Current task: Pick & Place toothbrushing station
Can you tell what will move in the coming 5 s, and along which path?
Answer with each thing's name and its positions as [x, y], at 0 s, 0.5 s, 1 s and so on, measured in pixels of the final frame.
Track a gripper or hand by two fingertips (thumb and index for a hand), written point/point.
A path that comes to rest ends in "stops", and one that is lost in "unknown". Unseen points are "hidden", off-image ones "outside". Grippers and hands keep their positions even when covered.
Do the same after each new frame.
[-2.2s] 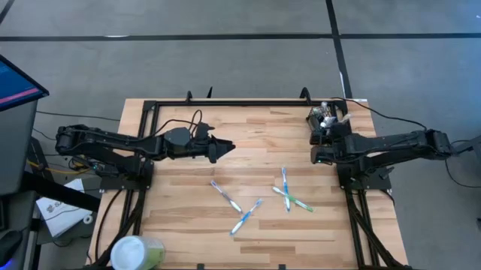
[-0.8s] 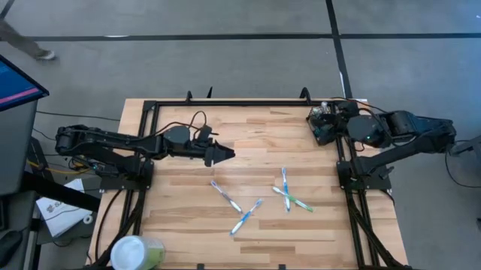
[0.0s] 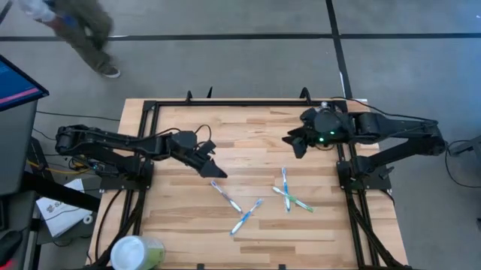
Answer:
hand on the left: [62, 24]/[62, 29] [142, 38]/[143, 43] [247, 38]/[249, 42] [351, 38]/[354, 41] [428, 68]/[432, 72] outside outside outside outside outside outside
hand on the right: outside outside outside [393, 33]/[395, 38] [430, 66]/[432, 71] outside outside outside outside outside outside
robot's left gripper: [226, 176]/[227, 177] [223, 187]/[224, 187] [215, 194]/[215, 194] [211, 202]/[211, 202] [213, 202]/[213, 202] [216, 192]/[216, 192] [216, 192]/[216, 192] [218, 193]/[218, 193] stops
robot's right gripper: [283, 139]/[288, 133] [272, 149]/[275, 144] [259, 167]/[263, 161] [251, 180]/[255, 174] [261, 183]/[265, 176] [280, 187]/[286, 181] [283, 186]/[290, 182] [280, 182]/[287, 178] stops

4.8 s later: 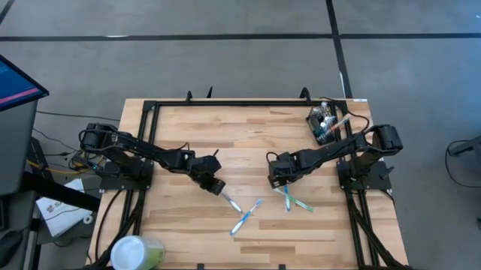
blue and white toothbrush: [286, 189] [287, 189] [292, 189] [292, 182] [293, 172] [285, 164] [298, 143] [330, 125] [339, 120] stops
green and white toothbrush: [293, 200] [295, 199] [304, 198] [303, 193] [304, 187] [298, 198] [294, 208] stops
robot's right gripper: [282, 184]/[289, 181] [284, 180]/[288, 179] [286, 180]/[286, 180] [285, 171]/[285, 171] [288, 158]/[288, 158] [280, 153]/[280, 153] [291, 131]/[291, 131] [327, 113]/[327, 113] [342, 108]/[342, 108] stops

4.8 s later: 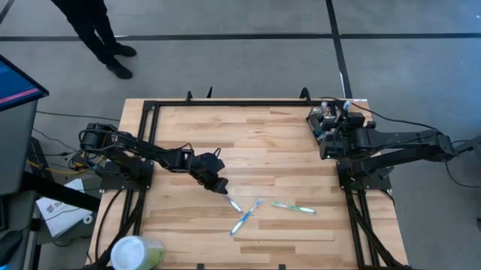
blue and white toothbrush: [337, 121] [333, 124] [331, 123] [329, 122] [326, 123] stops
robot's right gripper: [343, 108]/[343, 108] [341, 113]/[341, 113] [338, 118]/[338, 118] [335, 120]/[336, 120] [331, 122]/[331, 122] [328, 124]/[332, 124] [324, 123]/[332, 123] [321, 128]/[330, 128] [322, 132]/[331, 133] [317, 134]/[327, 134] [316, 135]/[327, 134]

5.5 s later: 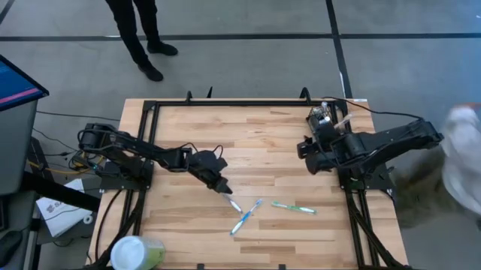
hand on the left: [473, 106]/[477, 104] [387, 46]/[382, 43] [291, 16]/[287, 15] outside outside outside outside outside outside outside outside
robot's left gripper: [231, 194]/[231, 194] [213, 197]/[213, 197] [211, 197]/[211, 197] [213, 188]/[213, 188] [218, 178]/[218, 178] [219, 185]/[219, 185] [236, 195]/[236, 195] [237, 188]/[237, 188] [234, 192]/[234, 192] [227, 199]/[227, 199] [223, 200]/[223, 200]
robot's right gripper: [305, 136]/[315, 133] [286, 141]/[293, 136] [280, 134]/[287, 134] [280, 133]/[287, 132] [279, 138]/[285, 136] [279, 138]/[285, 136] [279, 150]/[283, 147] [284, 145]/[287, 143] stops

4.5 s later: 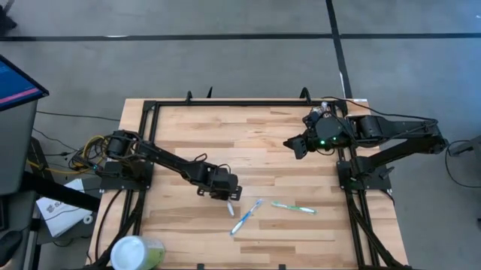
robot's left gripper: [227, 199]/[227, 199] [223, 200]/[223, 200] [223, 195]/[225, 195] [219, 197]/[230, 196] [221, 188]/[229, 188] [218, 190]/[225, 190] [219, 186]/[222, 187] [224, 185]/[224, 185] [228, 178]/[228, 178] stops

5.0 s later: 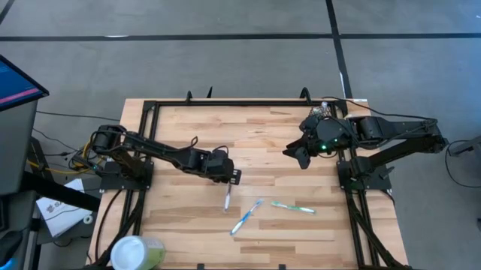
purple and white toothbrush: [228, 191] [230, 194] [247, 186] [247, 160] [244, 153] [244, 154] [245, 151] [245, 153] [245, 154] [245, 154] [254, 138]
robot's left gripper: [231, 177]/[231, 177] [232, 179]/[232, 179] [247, 174]/[247, 174] [247, 147]/[247, 147] [245, 142]/[245, 142] [246, 143]/[246, 143] [246, 141]/[246, 141] [246, 143]/[246, 143] [246, 145]/[246, 145] [246, 146]/[246, 146] [239, 133]/[239, 138]
robot's right gripper: [283, 152]/[287, 147] [281, 158]/[277, 154] [275, 166]/[276, 162] [269, 166]/[270, 162] [254, 152]/[255, 148] [243, 149]/[244, 145] [243, 150]/[244, 147] [243, 148]/[244, 146] [243, 149]/[244, 147] [243, 148]/[243, 148] [247, 141]/[247, 140]

